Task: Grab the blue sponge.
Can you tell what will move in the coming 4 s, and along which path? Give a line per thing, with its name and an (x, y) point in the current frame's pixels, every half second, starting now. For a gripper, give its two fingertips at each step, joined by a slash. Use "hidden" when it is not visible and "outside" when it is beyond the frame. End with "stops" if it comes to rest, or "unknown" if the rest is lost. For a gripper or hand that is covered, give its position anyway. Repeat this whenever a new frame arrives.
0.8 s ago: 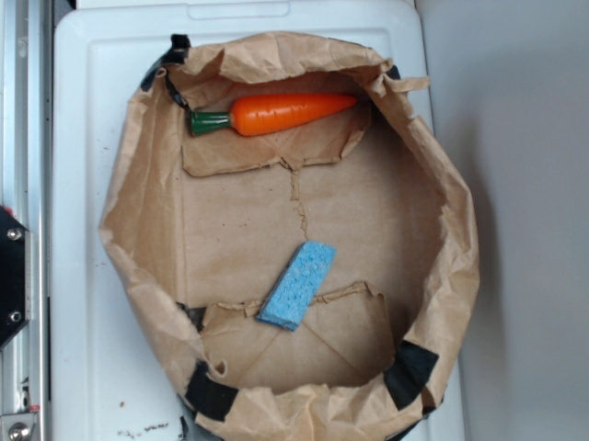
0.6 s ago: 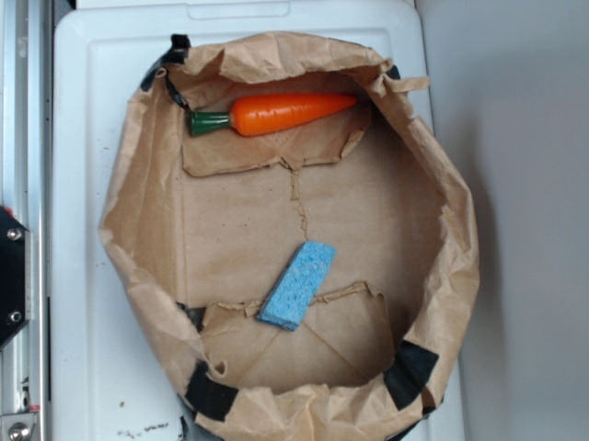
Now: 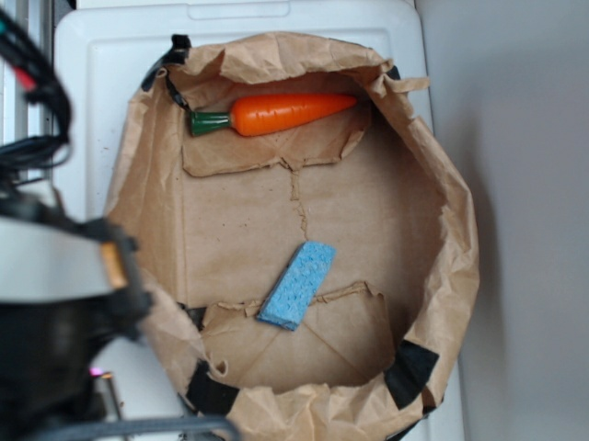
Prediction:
blue sponge: (296, 286) (296, 286) (296, 286) (296, 286) (296, 286) (296, 286) (296, 286) (287, 288) (271, 292)
black robot gripper: outside (272, 394)/(225, 318) (273, 345)/(224, 278) (274, 306)/(223, 246) (375, 307)/(309, 254) (389, 310)/(316, 260) (349, 312)/(277, 260) (325, 310)/(267, 265) (293, 310)/(256, 276)

